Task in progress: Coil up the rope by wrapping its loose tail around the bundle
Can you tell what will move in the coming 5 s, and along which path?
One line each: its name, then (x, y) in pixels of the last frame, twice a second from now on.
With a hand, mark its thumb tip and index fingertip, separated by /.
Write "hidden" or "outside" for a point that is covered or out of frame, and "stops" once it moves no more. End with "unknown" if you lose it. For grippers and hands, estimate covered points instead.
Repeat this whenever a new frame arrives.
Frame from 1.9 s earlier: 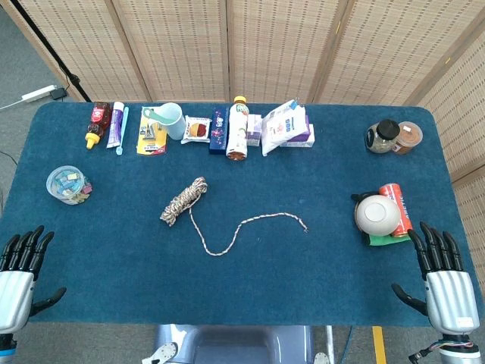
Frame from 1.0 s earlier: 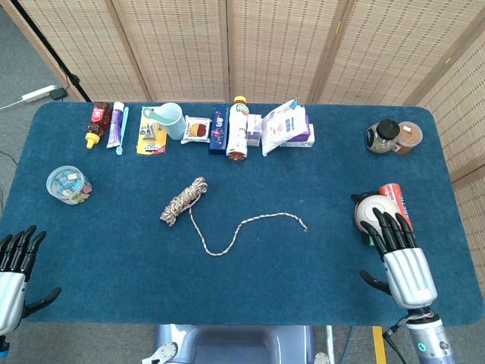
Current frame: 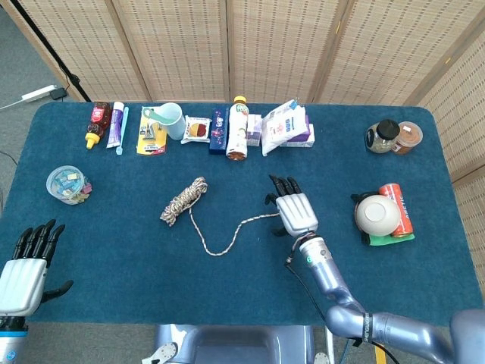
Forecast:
left robot hand: (72, 281)/(64, 225) (71, 279)/(63, 223) (70, 278)/(62, 221) (70, 277)/(61, 221) (70, 277)/(61, 221) (70, 277)/(61, 221) (71, 277)/(62, 221) (74, 276)/(66, 220) (98, 260)/(95, 205) (136, 233)/(134, 180) (164, 226)/(162, 176)
right robot hand: (274, 231)/(266, 202) (258, 231)/(253, 209) (256, 225)/(252, 209) (258, 222)/(254, 211) (259, 220)/(257, 214) (259, 220)/(258, 215) (260, 220)/(258, 214) (263, 218)/(261, 213) (275, 214)/(273, 209) (289, 210)/(288, 205) (302, 202)/(301, 196)

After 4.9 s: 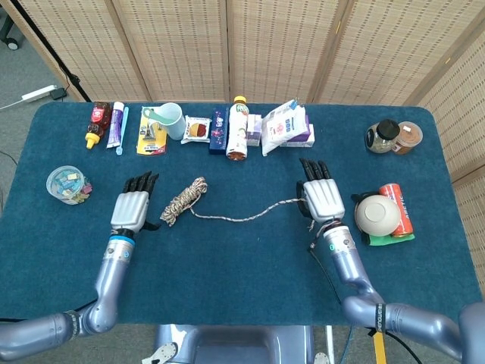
braided rope bundle: (203, 204) (205, 201) (207, 202) (209, 206) (221, 205) (244, 215) (259, 218) (263, 218) (264, 217) (261, 224) (259, 225)
left robot hand: (160, 225)/(158, 174) (179, 227)/(176, 180) (185, 224)/(182, 184) (183, 219)/(181, 192) (195, 210)/(201, 187) (226, 213)/(235, 194) (247, 216)/(257, 199) (257, 221)/(268, 205) (255, 226)/(266, 206) (247, 235)/(259, 217) (242, 235)/(255, 216)
right robot hand: (300, 202)/(299, 197) (308, 198)/(308, 192) (308, 204)/(307, 199) (307, 207)/(306, 202) (300, 211)/(299, 206) (283, 215)/(282, 209) (271, 209)/(269, 202) (248, 187)/(248, 180) (255, 157)/(255, 150) (263, 143)/(263, 137) (277, 148)/(277, 142)

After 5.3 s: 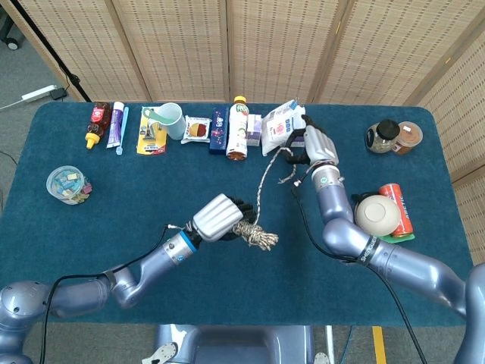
braided rope bundle: (258, 224) (259, 208) (261, 199) (259, 195) (261, 201) (264, 211) (265, 216) (264, 218) (266, 216) (264, 210) (261, 216)
left robot hand: (240, 234)/(254, 214) (242, 216)/(253, 194) (245, 204)/(255, 183) (243, 198)/(252, 176) (249, 203)/(258, 183) (252, 214)/(260, 193) (251, 219)/(260, 199) (248, 222)/(260, 203) (249, 218)/(260, 198) (248, 214)/(258, 193) (246, 220)/(257, 199)
right robot hand: (287, 153)/(287, 147) (280, 177)/(282, 171) (280, 202)/(280, 195) (273, 223)/(272, 217) (265, 222)/(264, 216) (259, 199)/(259, 192) (263, 182)/(263, 176) (274, 180)/(274, 173) (277, 199)/(278, 192) (276, 221)/(274, 212) (285, 240)/(282, 187)

